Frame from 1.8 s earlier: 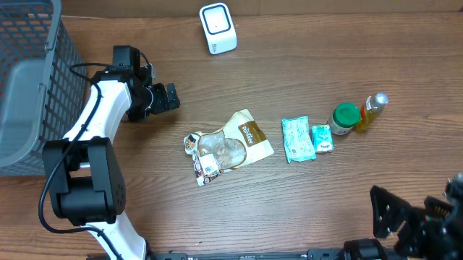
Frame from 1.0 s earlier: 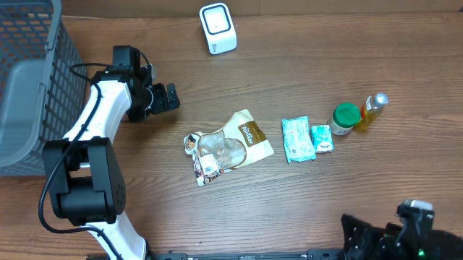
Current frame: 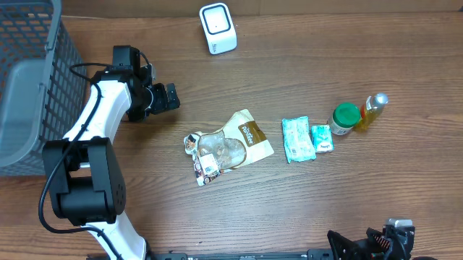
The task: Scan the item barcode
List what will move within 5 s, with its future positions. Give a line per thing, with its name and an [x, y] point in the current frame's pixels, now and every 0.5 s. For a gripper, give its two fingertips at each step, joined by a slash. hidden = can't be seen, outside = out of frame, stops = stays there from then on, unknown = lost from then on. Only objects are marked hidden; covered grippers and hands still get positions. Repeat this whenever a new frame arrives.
robot's right gripper: [332, 233]/[367, 231] [332, 217]/[363, 207] [339, 181]/[393, 157] [341, 146]/[397, 136] [329, 148]/[370, 141] [335, 144]/[375, 144] stops

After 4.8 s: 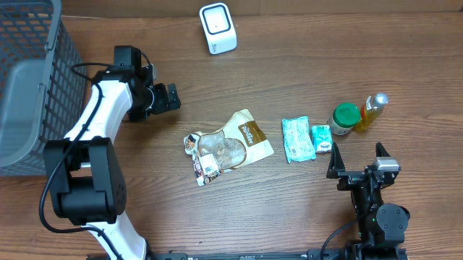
robot's left gripper: [151, 113]/[180, 103] [165, 106]/[196, 100] [149, 79]/[185, 75] [139, 76]/[179, 73] [142, 105]/[180, 103] [143, 151]/[179, 147] [142, 125]/[178, 125] [134, 113]/[174, 118] [131, 131]/[171, 136] [124, 141]/[163, 142] [117, 154]/[155, 151]

